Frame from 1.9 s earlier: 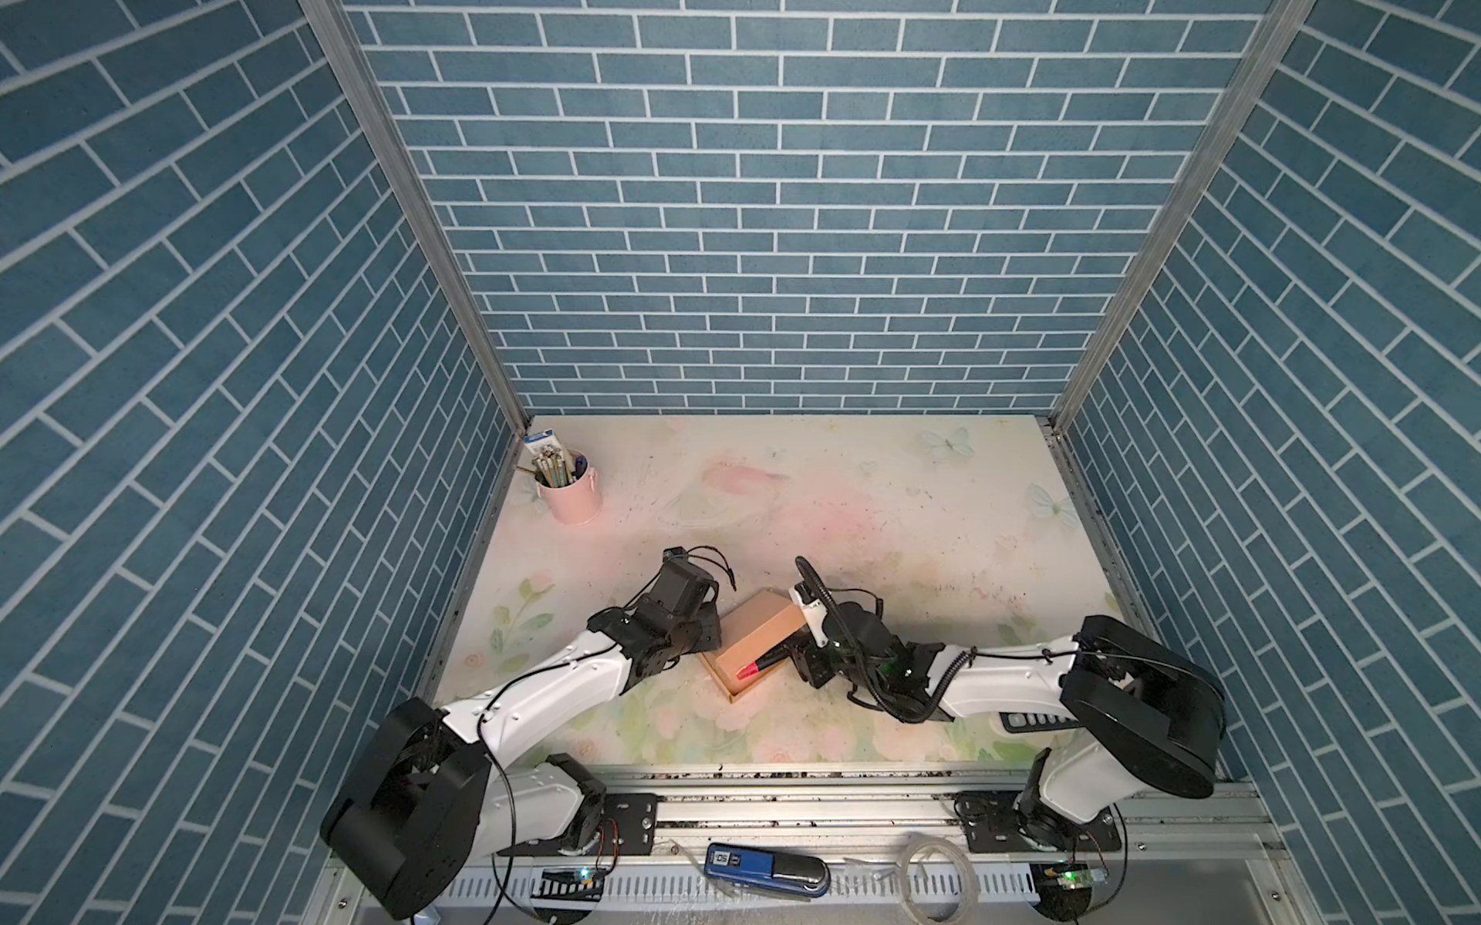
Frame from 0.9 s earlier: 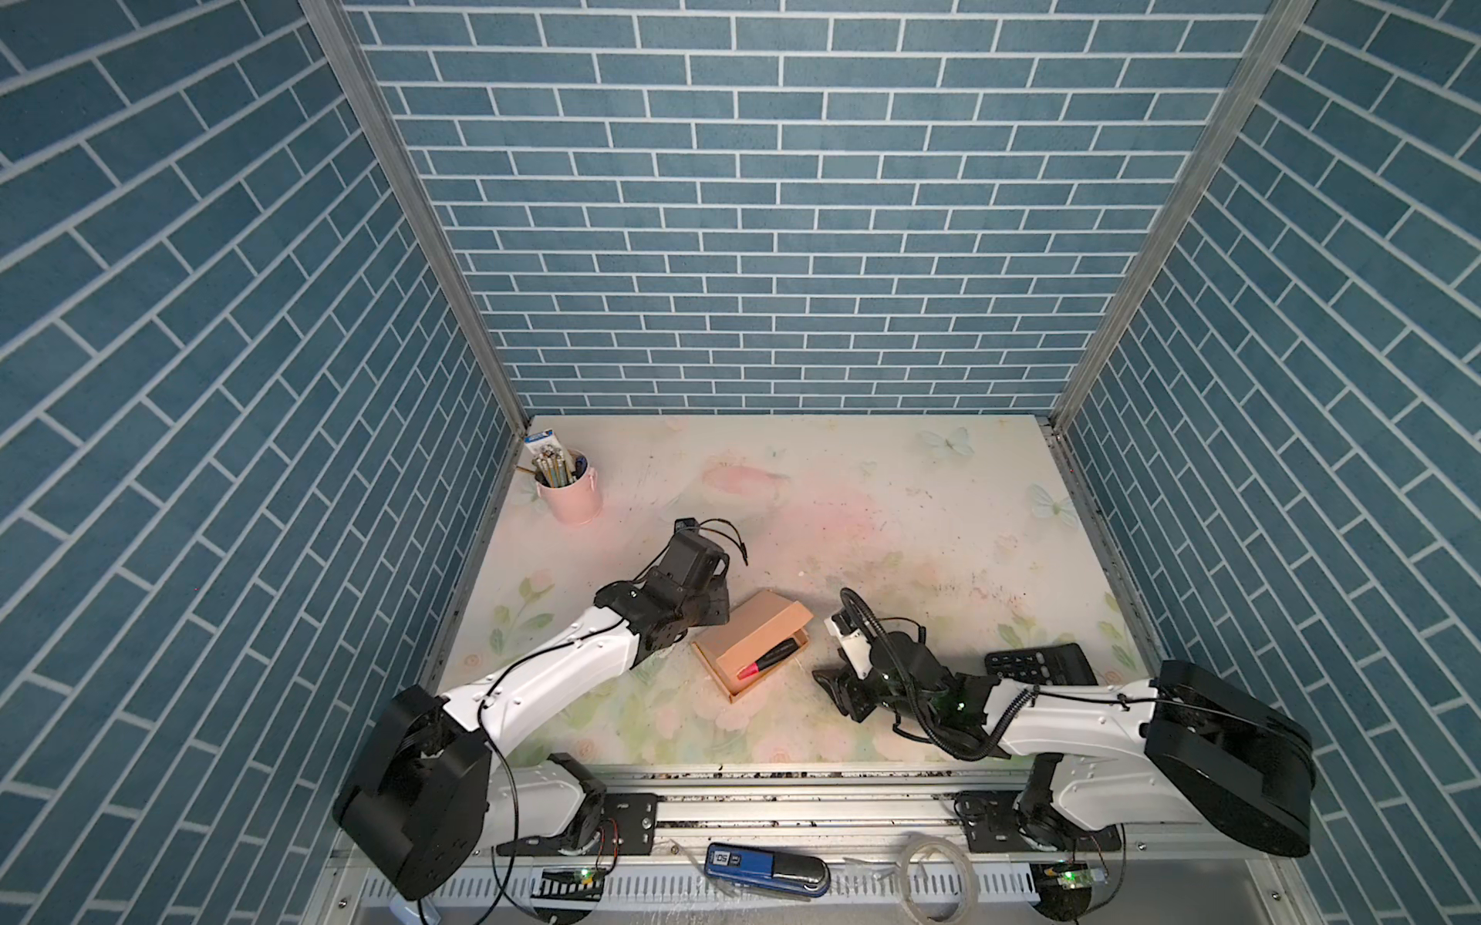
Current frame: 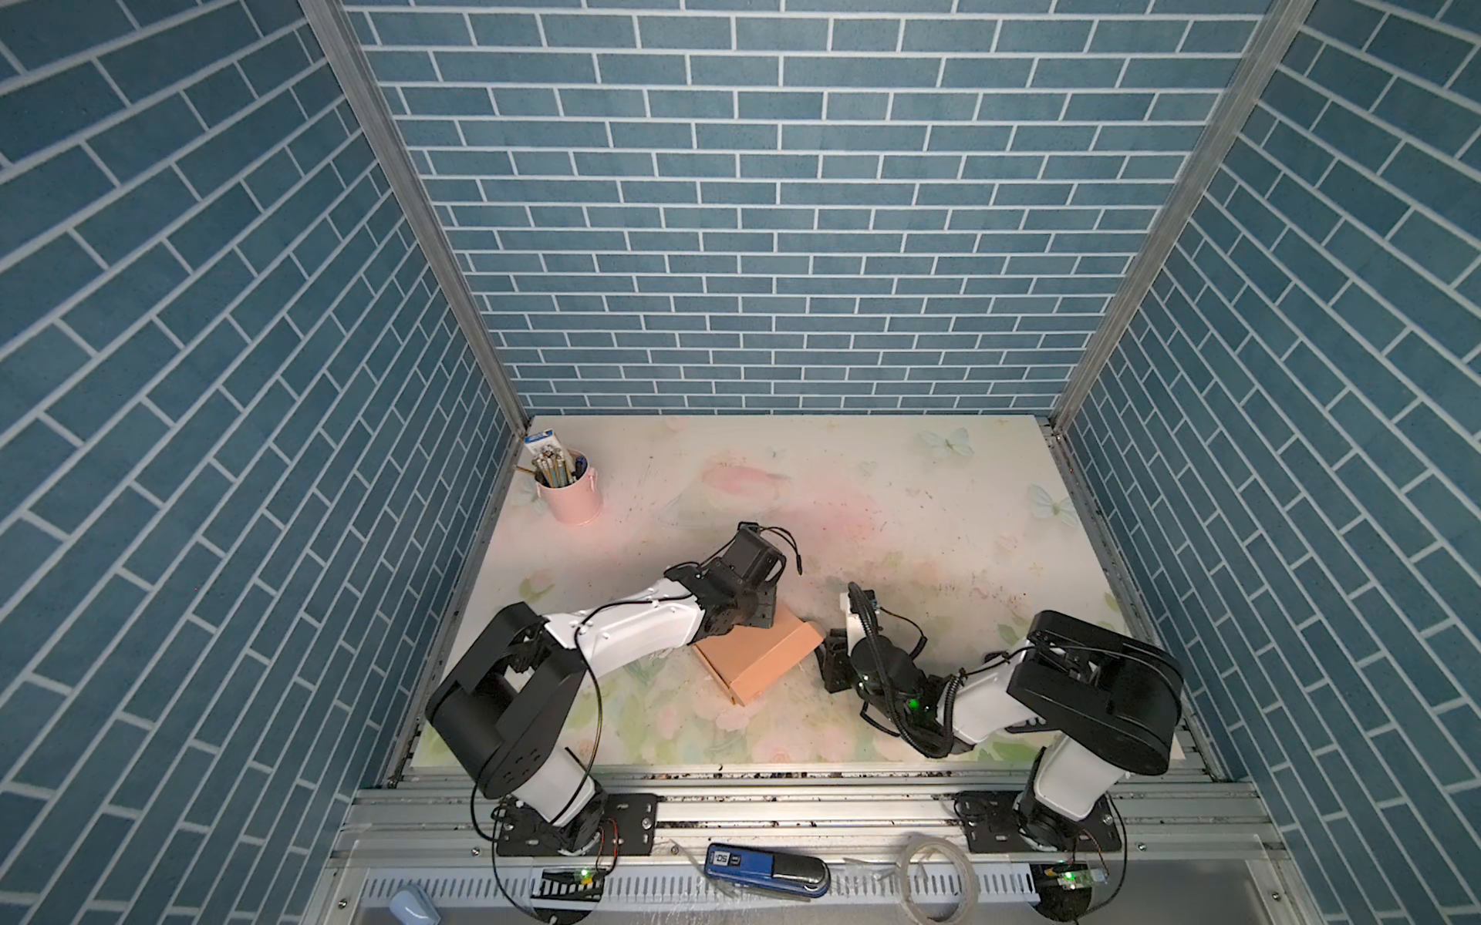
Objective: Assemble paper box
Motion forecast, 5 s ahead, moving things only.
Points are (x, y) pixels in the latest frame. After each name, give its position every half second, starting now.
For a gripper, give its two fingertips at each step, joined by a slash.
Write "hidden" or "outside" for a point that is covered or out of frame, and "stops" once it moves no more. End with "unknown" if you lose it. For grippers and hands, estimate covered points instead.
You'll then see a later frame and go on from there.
orange paper box: (757, 647) (757, 647) (759, 647) (795, 636) (817, 629) (817, 621) (813, 587) (810, 569) stops
robot's left gripper: (747, 599)/(766, 601) (697, 602)/(717, 600) (662, 681)/(675, 678) (733, 631)/(746, 629) (749, 625)/(762, 624) (754, 624)/(767, 623) (749, 588)/(763, 587) (736, 569)/(753, 567) (749, 558)/(768, 559) (800, 553)/(818, 559) (812, 567)/(830, 573)
robot's right gripper: (814, 636)/(831, 634) (860, 628)/(879, 627) (864, 604)/(884, 605) (873, 599)/(892, 602) (889, 624)/(907, 628) (863, 624)/(881, 628) (851, 580)/(869, 584) (873, 563)/(892, 568) (884, 562)/(902, 566) (871, 576)/(888, 579) (872, 585)/(889, 588)

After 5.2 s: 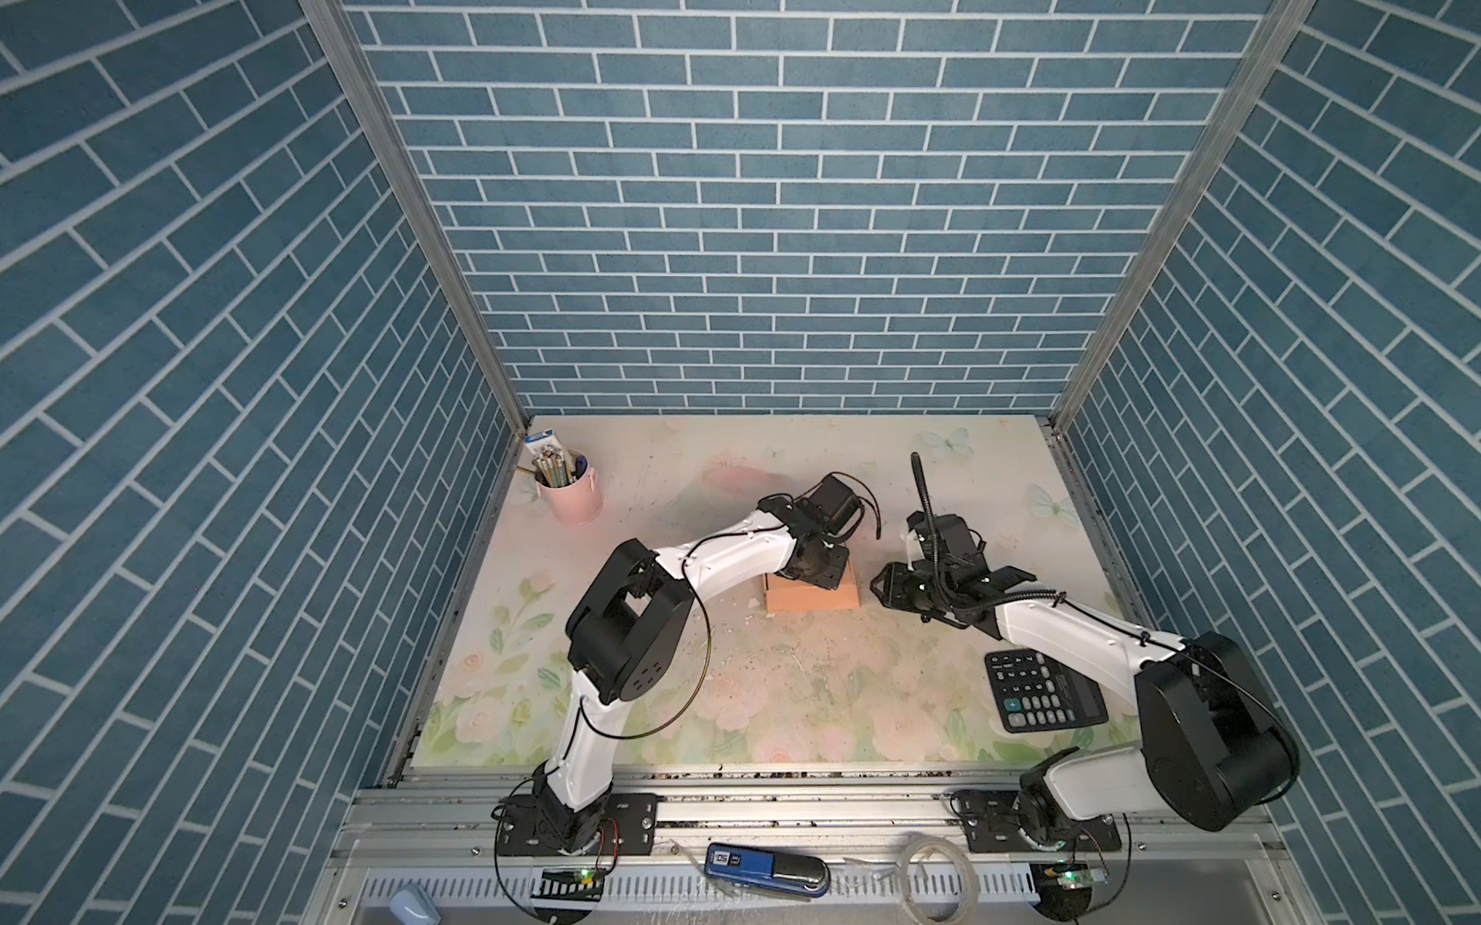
robot's left gripper: (813, 569)/(830, 575) (760, 560)/(783, 563) (744, 600)/(766, 601) (758, 599)/(779, 599) (768, 597)/(789, 597) (776, 596)/(796, 597) (757, 586)/(778, 586) stops
robot's right gripper: (872, 586)/(889, 589) (864, 585)/(880, 588) (852, 594)/(868, 596) (845, 590)/(858, 592) (843, 587)/(853, 589) (843, 587)/(853, 590) (847, 591)/(859, 594) (841, 587)/(853, 591) (840, 590)/(850, 594) (847, 599)/(862, 603) (836, 593)/(847, 597)

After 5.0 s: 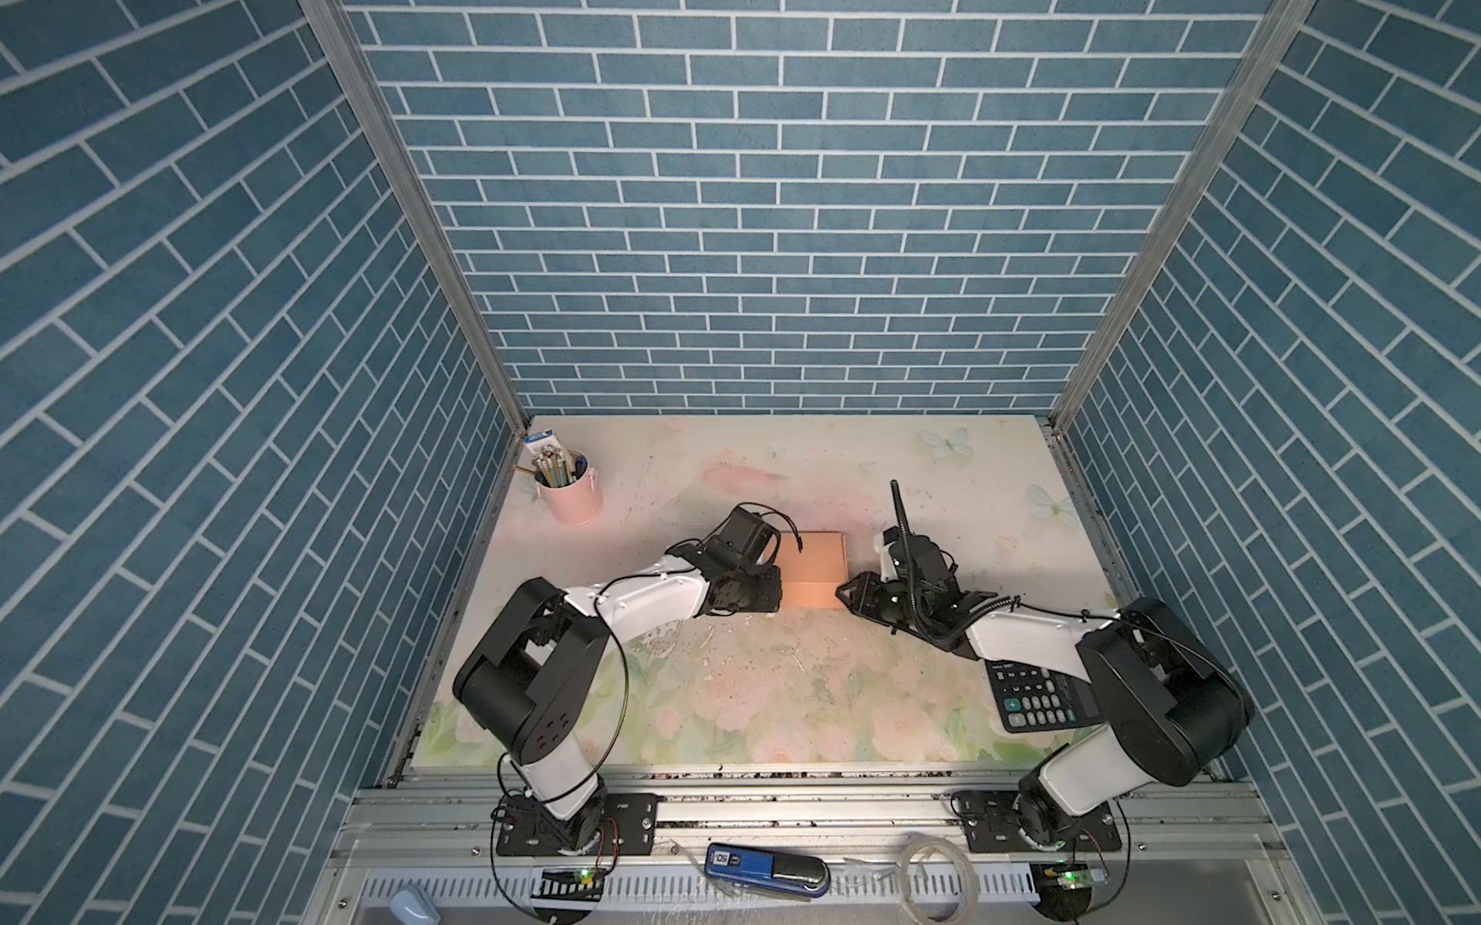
robot's left gripper: (762, 596)/(782, 595) (762, 598)/(782, 598) (761, 603)/(782, 604) (761, 607)/(783, 607) (763, 601)/(785, 601) (768, 610)/(790, 610) (770, 617)/(793, 618) (766, 626)/(789, 627) (761, 624)/(791, 625) (750, 605)/(794, 610) (761, 585)/(804, 594)

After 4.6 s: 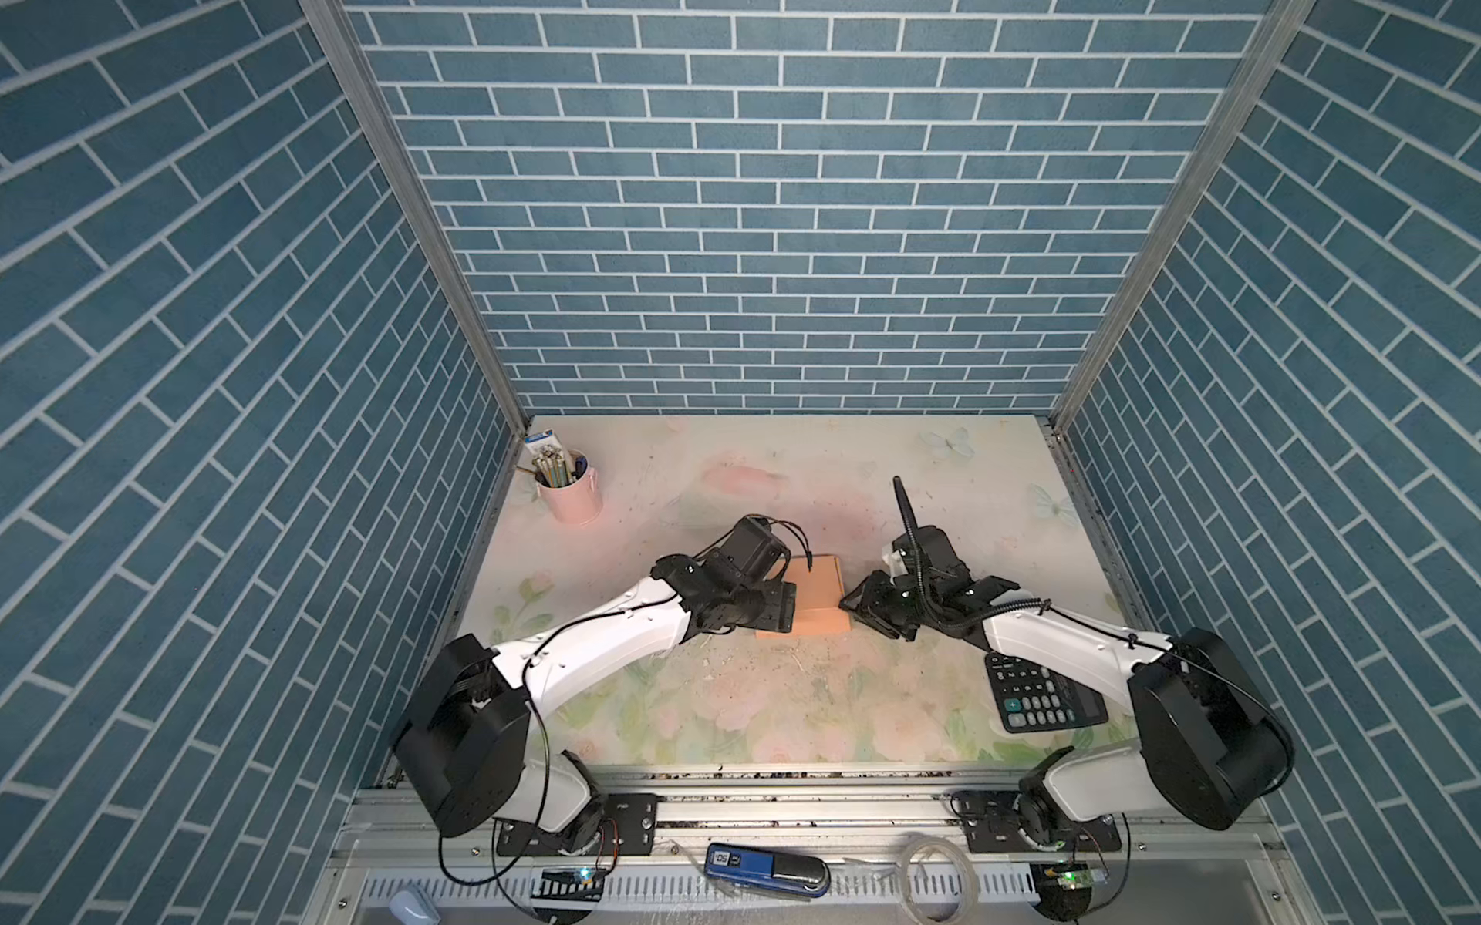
robot's left gripper: (748, 603)/(793, 608) (762, 585)/(805, 594) (776, 565)/(817, 580) (760, 559)/(799, 574) (759, 557)/(796, 572) (751, 559)/(789, 573) (728, 581)/(767, 593) (725, 591)/(765, 602) (740, 555)/(780, 569) (751, 555)/(789, 570) (753, 554)/(790, 569)
robot's right gripper: (842, 604)/(855, 614) (849, 606)/(862, 615) (854, 618)/(870, 626) (854, 615)/(869, 621) (854, 648)/(869, 653) (837, 640)/(851, 646) (843, 623)/(857, 630) (855, 610)/(867, 616) (874, 612)/(888, 609) (859, 628)/(874, 621) (849, 613)/(861, 604)

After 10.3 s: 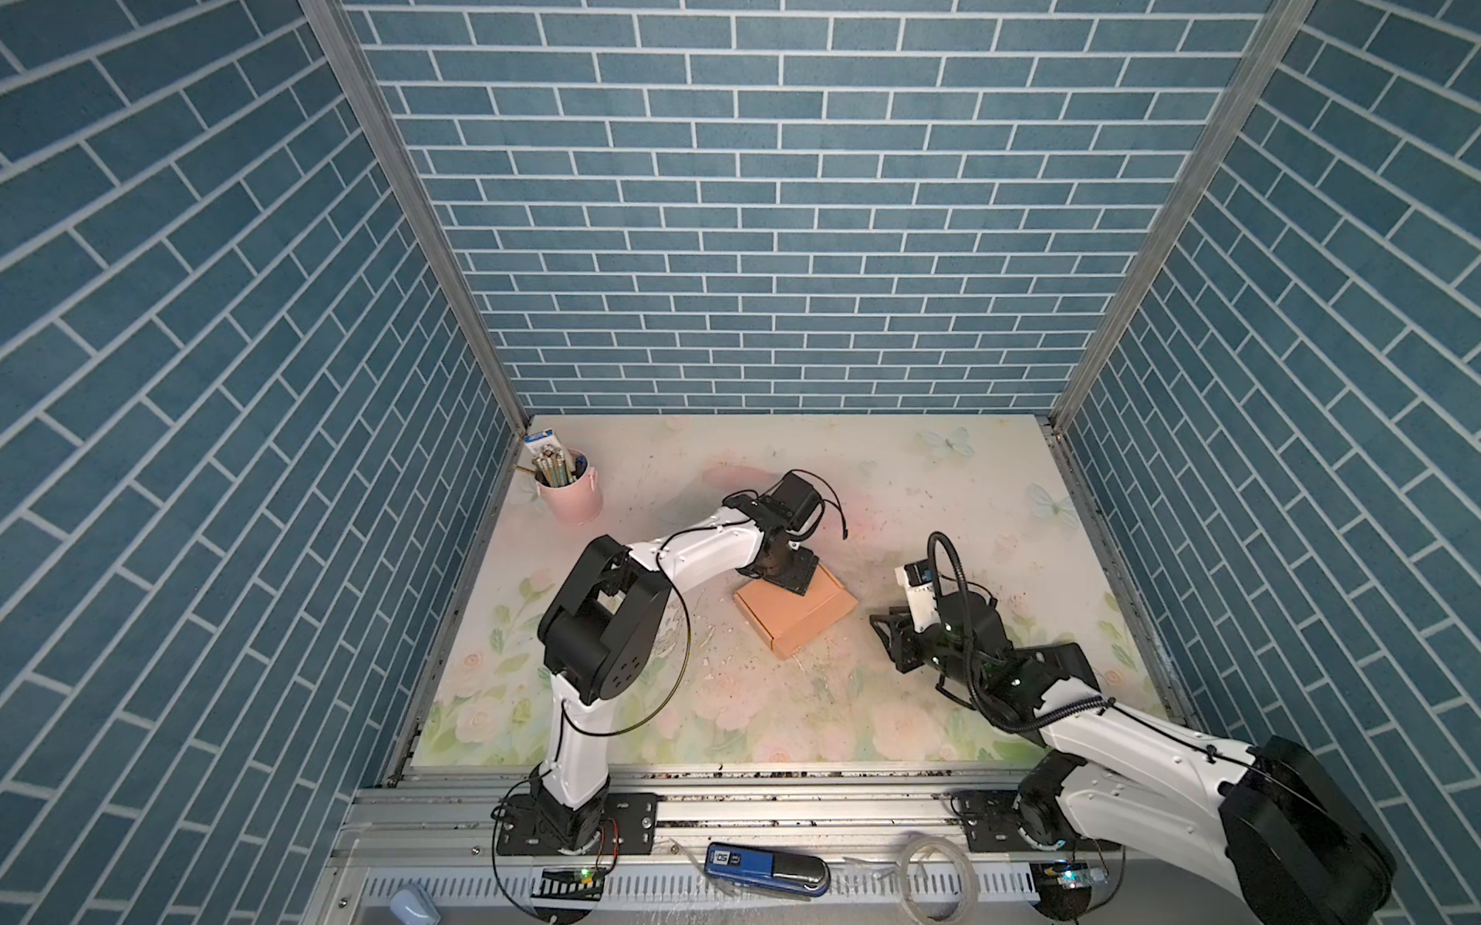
robot's right gripper: (871, 619)/(888, 613) (846, 599)/(861, 597) (853, 598)/(867, 597) (860, 600)/(870, 599) stops

